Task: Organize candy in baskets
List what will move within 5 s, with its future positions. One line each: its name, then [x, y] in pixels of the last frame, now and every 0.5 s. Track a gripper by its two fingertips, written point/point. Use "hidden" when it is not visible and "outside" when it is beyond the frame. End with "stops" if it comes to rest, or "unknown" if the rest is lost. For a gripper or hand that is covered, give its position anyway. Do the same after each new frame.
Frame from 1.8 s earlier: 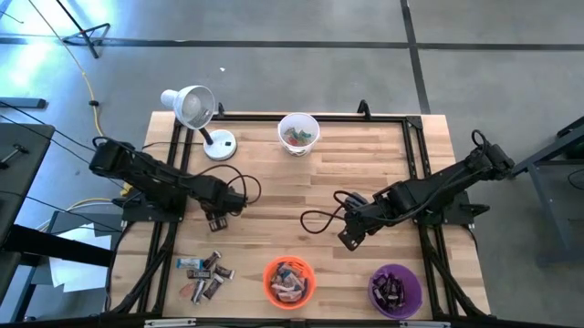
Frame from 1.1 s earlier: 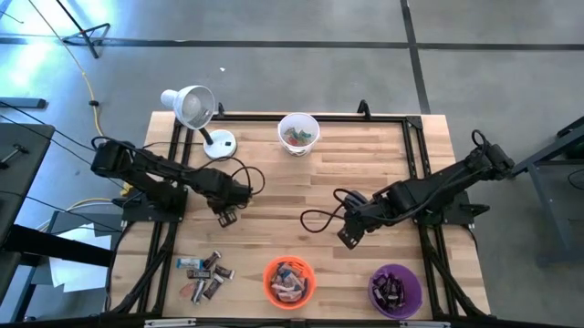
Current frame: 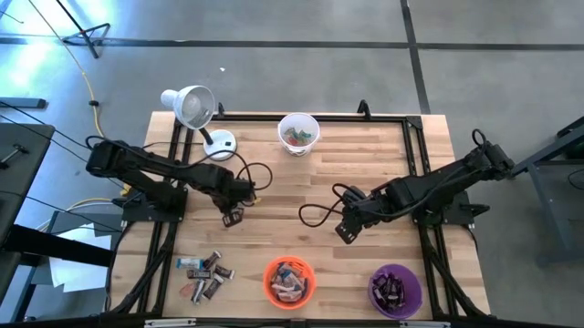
purple wrapped candy: hidden hidden hidden hidden hidden hidden [256, 180] [264, 167] [274, 159] [278, 160] [286, 161]
robot's left gripper: [230, 205]/[230, 206] [226, 206]/[227, 211] [224, 207]/[226, 214] [224, 207]/[226, 214] [227, 211]/[227, 212] [235, 200]/[235, 200] [245, 195]/[245, 195] [263, 174]/[263, 174] [271, 160]/[271, 160] [277, 162]/[277, 162] [288, 161]/[288, 161]
robot's right gripper: [344, 226]/[350, 220] [344, 226]/[350, 220] [344, 226]/[350, 220] [344, 227]/[350, 221] [343, 224]/[350, 219] [342, 222]/[349, 217] [332, 205]/[339, 200] [300, 175]/[307, 170] [285, 162]/[291, 158] [282, 152]/[289, 149] [282, 151]/[288, 148]

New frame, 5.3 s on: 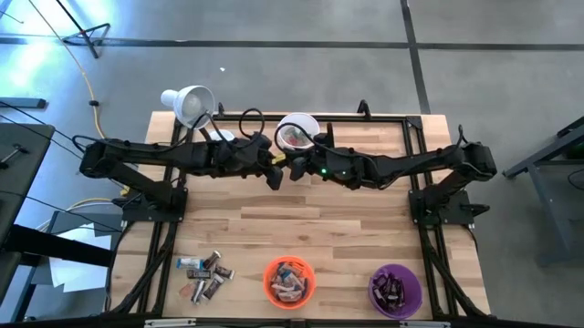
purple wrapped candy: [291, 161] [291, 161] [288, 161] hidden [367, 255] hidden hidden [387, 292] stops
robot's left gripper: [288, 161]/[288, 161] [288, 161]/[288, 161] [270, 169]/[271, 171] [249, 189]/[250, 192] [239, 191]/[240, 194] [239, 188]/[240, 191] [238, 193]/[239, 196] [211, 211]/[212, 215] [202, 226]/[204, 229] [214, 249]/[217, 252] [209, 266]/[212, 269]
robot's right gripper: [284, 150]/[285, 150] [285, 150]/[285, 150] [285, 151]/[285, 151] [302, 190]/[302, 190] [362, 257]/[363, 256] [390, 292]/[394, 291] [384, 291]/[394, 289] [366, 254]/[375, 253] [350, 230]/[360, 227] [351, 232]/[359, 226] [354, 237]/[360, 231]

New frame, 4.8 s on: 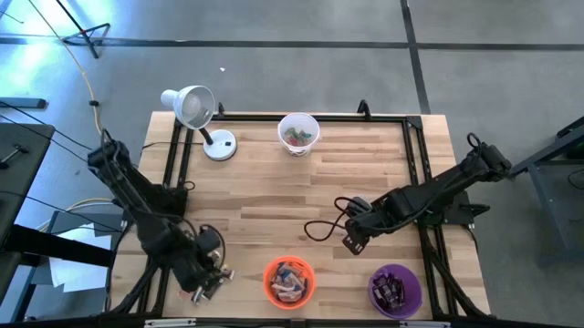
robot's left gripper: [209, 263]/[211, 266] [210, 263]/[212, 267] [207, 262]/[209, 266] [201, 256]/[203, 260] [205, 262]/[207, 265] [203, 268]/[205, 271] [215, 263]/[217, 266] [220, 269]/[222, 271] [220, 271]/[221, 273] [219, 272]/[221, 275] [231, 266]/[233, 268]
robot's right gripper: [354, 236]/[360, 229] [349, 239]/[356, 232] [335, 235]/[343, 231] [327, 233]/[335, 230] stops

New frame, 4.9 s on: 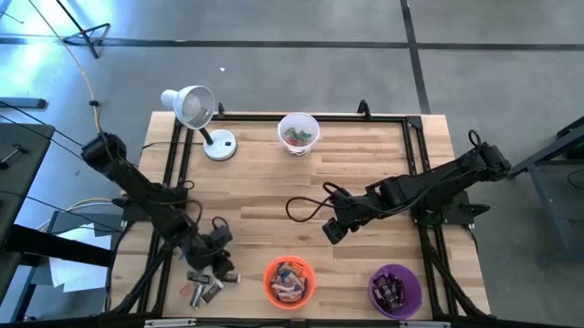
dark purple candy bar with silver ends: hidden hidden [218, 259] [218, 259] [218, 259] [218, 259] [218, 258] [219, 255] [231, 249] [249, 242] [258, 236]
robot's left gripper: [231, 267]/[232, 269] [231, 256]/[232, 259] [212, 251]/[213, 254] [209, 247]/[213, 255] [210, 253]/[215, 261] [211, 260]/[216, 268] [212, 257]/[216, 264] [214, 258]/[214, 258] [223, 256]/[223, 256] [249, 249]/[249, 250] [257, 242]/[257, 243]
robot's right gripper: [326, 232]/[333, 228] [324, 224]/[331, 221] [324, 225]/[331, 221] [324, 225]/[331, 221] [324, 225]/[331, 221] [324, 225]/[331, 221] [324, 225]/[331, 221] [324, 225]/[331, 221] [324, 225]/[331, 221] [324, 225]/[331, 221] [317, 213]/[325, 211]

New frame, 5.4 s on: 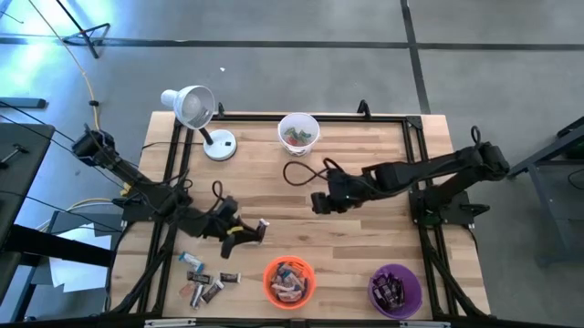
dark purple candy bar with silver ends: [261, 231] [263, 228] [266, 222] [269, 210] [272, 201] [271, 199] [277, 204] [305, 230] [334, 256] hidden hidden
robot's left gripper: [260, 236]/[260, 237] [263, 234]/[263, 234] [264, 230]/[264, 231] [269, 215]/[269, 216] [274, 204]/[274, 205] [275, 202]/[275, 203] [274, 206]/[274, 207] [262, 221]/[262, 227] [256, 225]/[256, 231] [257, 221]/[258, 227] [257, 222]/[258, 227]
robot's right gripper: [313, 209]/[321, 208] [309, 209]/[317, 209] [295, 204]/[302, 203] [274, 201]/[278, 198] [274, 197]/[279, 194] [264, 198]/[268, 195] [265, 196]/[265, 196] [266, 202]/[266, 202] [322, 249]/[322, 249] [390, 287]/[390, 287] [396, 296]/[405, 293]

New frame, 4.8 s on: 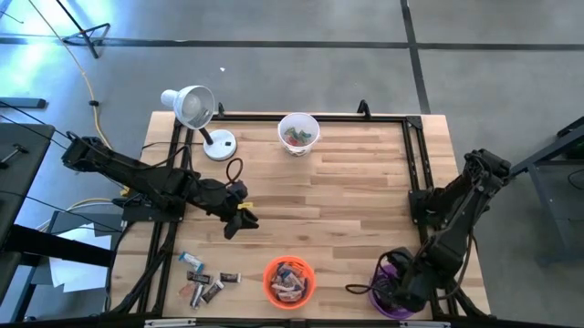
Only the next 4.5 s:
robot's left gripper: [257, 221]/[258, 227] [257, 222]/[258, 227] [229, 257]/[230, 262] [206, 274]/[207, 280] [215, 281]/[215, 289] [229, 283]/[227, 291] [224, 261]/[224, 268] [228, 274]/[229, 281] stops
robot's right gripper: [398, 296]/[404, 294] [395, 296]/[406, 293] [382, 285]/[393, 284] [350, 256]/[358, 254] [335, 245]/[343, 242] stops

